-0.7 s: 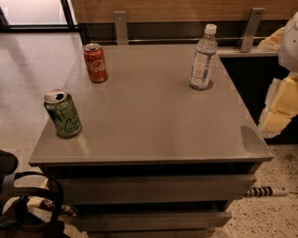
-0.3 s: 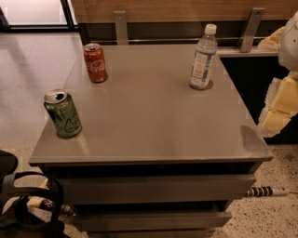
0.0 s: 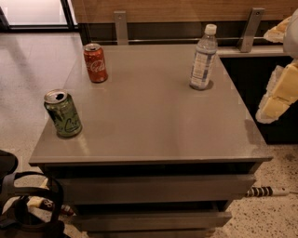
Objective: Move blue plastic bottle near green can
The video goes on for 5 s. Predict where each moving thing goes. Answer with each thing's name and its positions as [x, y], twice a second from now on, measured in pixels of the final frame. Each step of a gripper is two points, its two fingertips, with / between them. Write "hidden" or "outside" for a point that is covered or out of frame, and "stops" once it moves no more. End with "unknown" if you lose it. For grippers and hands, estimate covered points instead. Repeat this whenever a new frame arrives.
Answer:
robot gripper with yellow fingers: [261, 119]/[265, 37] [254, 87]/[277, 17] [244, 70]/[275, 10] [235, 63]/[267, 10] [225, 59]/[255, 20] [208, 59]/[235, 28] [197, 61]/[222, 34] [192, 61]/[214, 38] [191, 58]/[206, 41] [191, 54]/[201, 44] [189, 49]/[199, 39]

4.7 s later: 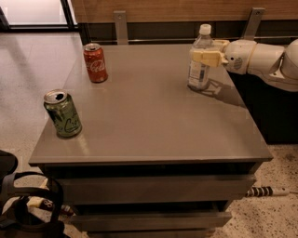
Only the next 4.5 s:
clear plastic bottle with blue label: [201, 60] [198, 54] [196, 47] [190, 46] [176, 55] [163, 64] [148, 75] [122, 92] [101, 105] [96, 108]
robot gripper with yellow fingers: [191, 54]/[201, 44] [188, 47]/[198, 36] [186, 40]/[196, 28] [179, 38]/[189, 26] [164, 48]/[175, 36] [149, 58]/[161, 45] [132, 69]/[146, 56] [103, 89]/[119, 72] [81, 104]/[97, 84] [75, 108]/[92, 87]

